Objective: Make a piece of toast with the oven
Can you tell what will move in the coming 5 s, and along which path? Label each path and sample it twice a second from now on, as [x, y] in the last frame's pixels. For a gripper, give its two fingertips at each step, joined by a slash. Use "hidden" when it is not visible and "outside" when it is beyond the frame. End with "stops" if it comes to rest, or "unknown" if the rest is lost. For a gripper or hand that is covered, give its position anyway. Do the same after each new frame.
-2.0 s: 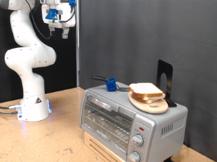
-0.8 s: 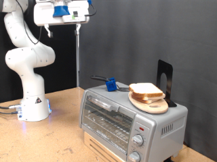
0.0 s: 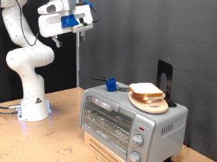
glass toaster oven door: [106, 122] [106, 122] [106, 122] [106, 122] [106, 122] [106, 122] [106, 122] [106, 122] [105, 122] [100, 126] [89, 144]
gripper: [61, 46]/[80, 41] [66, 48]/[81, 40] [73, 50]/[89, 40] [78, 58]/[94, 49] [82, 70]/[99, 60] [85, 84]/[102, 76] [81, 91]/[98, 83] [77, 103]/[94, 96] [74, 109]/[93, 102] [61, 113]/[80, 106] [42, 121]/[64, 116]

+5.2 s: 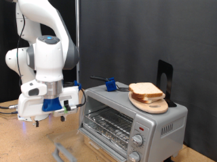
gripper: [38, 126]/[61, 121] [37, 122]/[59, 115] [54, 113]/[73, 101] [67, 93]/[84, 80] [82, 83]/[95, 69] [89, 71]/[97, 65] [101, 66]/[103, 59] [107, 54]/[107, 50] [104, 53]/[106, 49] [106, 64]/[108, 60] [107, 75]/[108, 71]

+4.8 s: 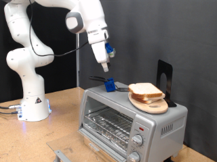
gripper: [107, 71]/[108, 67] [107, 79]/[108, 75] [109, 84]/[110, 79] [109, 86]/[111, 81] [110, 88]/[111, 83] [112, 89]/[113, 83] [114, 87]/[113, 81] [113, 87]/[112, 81] [111, 88]/[111, 82] [111, 88]/[110, 83] [110, 88]/[110, 84]

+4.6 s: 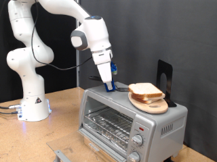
spatula with blue grip block: [113, 85] [115, 82] [116, 79] [117, 75] [116, 71] [107, 68] [98, 70] [89, 75] [90, 79] [92, 82] [98, 86]
gripper: [111, 88]/[110, 83] [110, 88]/[111, 84] [111, 87]/[111, 84] [114, 77]/[114, 74] [115, 74]/[116, 71] [101, 72]/[103, 68] [93, 72]/[96, 69] [83, 79]/[87, 75] [80, 82]/[84, 77] [85, 86]/[89, 81] [92, 91]/[95, 86]

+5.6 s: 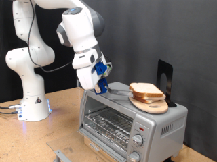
spatula with blue grip block: [105, 87] [106, 82] [106, 80] [108, 81] [110, 83] [114, 84] [117, 86] [120, 87] [122, 83] [122, 77] [118, 73]
slice of white bread: [146, 90] [146, 89] [145, 89] [146, 90] [147, 90] [146, 90] [146, 90] [147, 90] [148, 86] [148, 78] [144, 74]
gripper: [100, 91]/[102, 86] [101, 86]/[103, 82] [100, 84]/[102, 80] [101, 85]/[104, 80] [105, 87]/[107, 83] [109, 88]/[111, 84] [113, 90]/[115, 86] [115, 91]/[117, 87] [117, 89]/[119, 85] [117, 79]/[119, 75] [113, 78]/[115, 73]

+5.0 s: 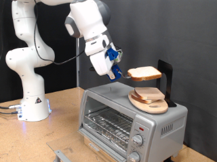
spatula with blue grip block: [118, 73] [102, 77] [88, 78] [74, 84] [61, 97] [56, 110] [58, 115] [62, 116] [70, 116] [78, 115] [81, 116]
slice of white bread: [144, 74] [127, 77] [113, 78] [98, 85] [83, 101] [79, 115] [81, 120] [85, 122] [94, 121] [100, 120] [104, 120]
gripper: [113, 78]/[115, 73] [96, 82]/[98, 77] [81, 82]/[84, 78] [72, 87]/[76, 82] [52, 100]/[57, 96] [50, 116]/[55, 111] [51, 119]/[56, 114] [56, 121]/[60, 116] [66, 120]/[69, 114] [73, 119]/[75, 114] [79, 120]/[79, 115]

